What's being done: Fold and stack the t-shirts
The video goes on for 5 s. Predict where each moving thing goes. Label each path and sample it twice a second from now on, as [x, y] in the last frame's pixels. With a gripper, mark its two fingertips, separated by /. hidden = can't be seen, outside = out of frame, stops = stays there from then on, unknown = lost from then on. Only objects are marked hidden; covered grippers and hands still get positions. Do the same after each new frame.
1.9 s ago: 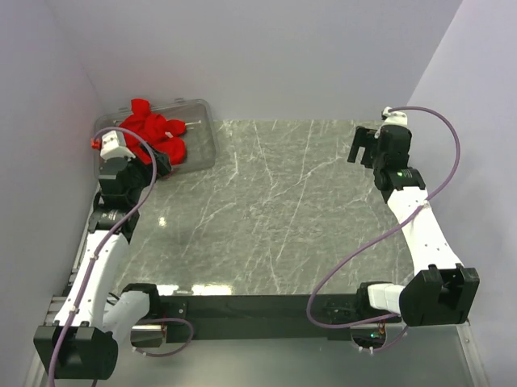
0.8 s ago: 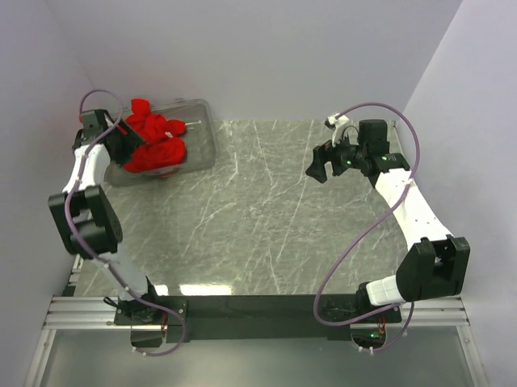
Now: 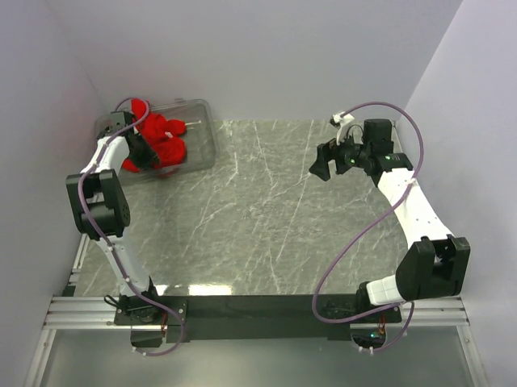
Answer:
red t-shirt: [152, 139] [151, 136] [173, 101] [211, 95] [238, 116] [250, 154] [270, 170] [291, 174] [287, 183] [287, 188] [287, 189]
robot's left gripper: [154, 167]/[159, 164] [158, 137]/[158, 137] [158, 9]/[158, 9] outside outside outside [337, 68]/[337, 68] [341, 94]/[341, 94] [287, 119]/[310, 127] [231, 162]/[255, 162] [209, 183]/[231, 179]
robot's right gripper: [310, 169]/[328, 157] [312, 168]/[329, 157] [313, 168]/[330, 155] [319, 168]/[337, 156] [330, 169]/[350, 160] [336, 172]/[357, 164] [339, 178]/[360, 170] [340, 179]/[362, 171] [349, 183]/[373, 173] [316, 218]/[328, 197] [284, 216]/[297, 201]

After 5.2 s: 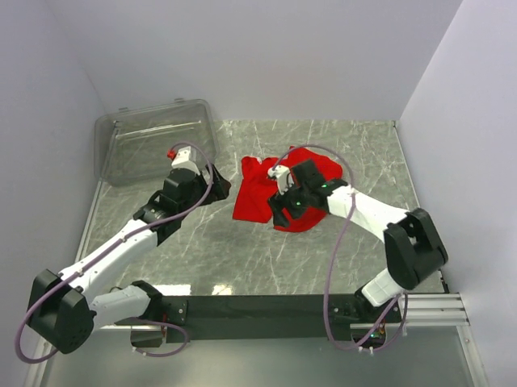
red t-shirt: [287, 189] [287, 189] [287, 187] [287, 183] [290, 182] [294, 181] stops
robot's left gripper: [206, 189]/[228, 183] [207, 196]/[228, 188] [228, 209]/[246, 203] [245, 193]/[259, 187] [257, 168]/[270, 168] [269, 164]/[280, 164] [266, 162]/[279, 160] [267, 144]/[280, 142] [269, 161]/[281, 157] [271, 165]/[281, 161] [271, 143]/[272, 143]
robot's right gripper: [275, 223]/[287, 211] [275, 231]/[287, 221] [280, 226]/[280, 226] [313, 178]/[313, 178] [358, 160]/[358, 160] [369, 156]/[369, 156] [369, 156]/[369, 156] [370, 158]/[370, 158] stops

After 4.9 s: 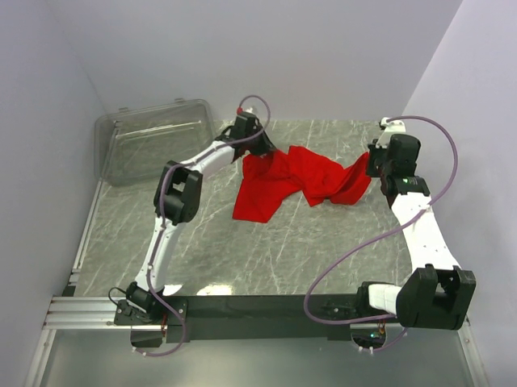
red t-shirt: [296, 180] [297, 176] [296, 178] [296, 178] [296, 178] [296, 178] [296, 176] [283, 144] [283, 129] [293, 173] [291, 186]
robot's left gripper: [274, 149]/[275, 149] [250, 75]/[252, 73] [269, 141]/[275, 138] [268, 163]/[275, 160] [265, 165]/[273, 162] [270, 160]/[277, 156] [275, 154]/[275, 154] [256, 100]/[256, 100] [238, 75]/[238, 75] [261, 157]/[261, 157] [259, 176]/[259, 176]
robot's right gripper: [369, 161]/[369, 161] [379, 148]/[379, 148] [376, 156]/[376, 156] [376, 160]/[376, 160] [376, 160]/[376, 160] [374, 164]/[374, 164] [374, 165]/[374, 165] [382, 161]/[382, 161] [404, 154]/[404, 154] [368, 203]/[387, 200] [289, 220]/[299, 203]

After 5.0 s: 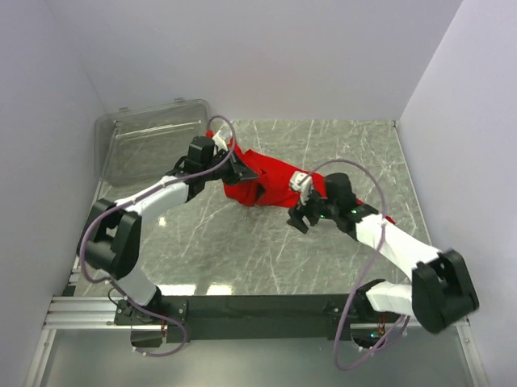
red t-shirt: [291, 186] [285, 188] [284, 189] [284, 193] [282, 199] [279, 204] [279, 204] [279, 204] [279, 203] [279, 190] [276, 166]
robot's left gripper: [257, 176]/[257, 176] [242, 198]/[242, 198] [241, 204]/[241, 204] [226, 231]/[226, 231] [219, 243]/[222, 242] [210, 185]/[225, 179] [218, 186]/[232, 182] [225, 190]/[233, 187] [229, 182]/[229, 182] [212, 144]/[212, 144] [168, 91]/[168, 91]
robot's right gripper: [287, 220]/[297, 204] [252, 203]/[266, 199] [266, 204]/[267, 204] [313, 156]/[313, 156] [360, 151]/[360, 151] [343, 183]/[343, 183] [341, 184]/[341, 184] [341, 184]/[341, 184] [345, 182]/[345, 182] [363, 166]/[363, 166] [399, 134]/[399, 134]

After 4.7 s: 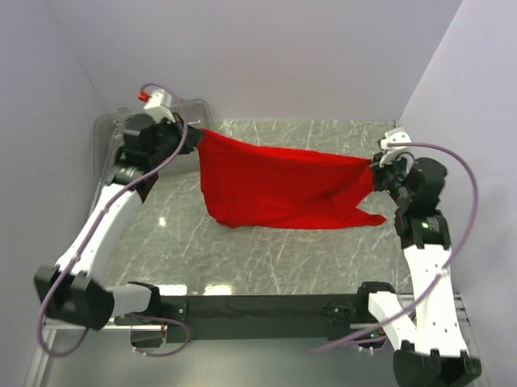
red t-shirt: [279, 185] [275, 157] [266, 169] [311, 130] [303, 139] [294, 161] [293, 184] [292, 192] [290, 196] [286, 198] [286, 201]
robot's left gripper: [202, 132]/[202, 132] [143, 60]/[143, 60] [168, 23]/[168, 23] [237, 33]/[237, 33] [209, 41]/[209, 41] [232, 180]/[232, 180] [225, 209]/[225, 209] [222, 230]/[222, 230] [212, 231]/[212, 231] [203, 246]/[203, 246] [202, 250]/[203, 249]
robot's right gripper: [370, 160]/[370, 160] [415, 130]/[415, 130] [403, 116]/[403, 116] [419, 85]/[419, 85] [400, 120]/[400, 120] [360, 209]/[360, 209] [354, 238]/[354, 238] [344, 256]/[344, 256] [350, 257]/[350, 257] [355, 267]/[355, 267] [356, 273]/[356, 264]

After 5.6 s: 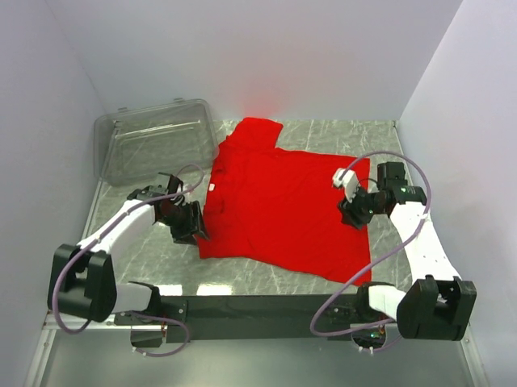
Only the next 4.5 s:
red t-shirt: [286, 204] [286, 204] [286, 204] [286, 204] [282, 204] [278, 204] stops
robot's left gripper: [197, 243]/[209, 238] [194, 251]/[210, 243] [204, 255]/[216, 250] [212, 245]/[212, 245] [206, 237]/[206, 237] [193, 231]/[193, 231] [180, 225]/[180, 225] [179, 223]/[179, 223] [178, 222]/[178, 222] [175, 218]/[175, 218]
robot's right gripper: [342, 222]/[348, 212] [347, 271]/[346, 257] [352, 275]/[351, 262] [347, 277]/[343, 265] [339, 282]/[336, 268] [342, 284]/[344, 265] [326, 290]/[326, 271] [313, 297]/[314, 280] [292, 284]/[296, 267] [312, 293]/[314, 278]

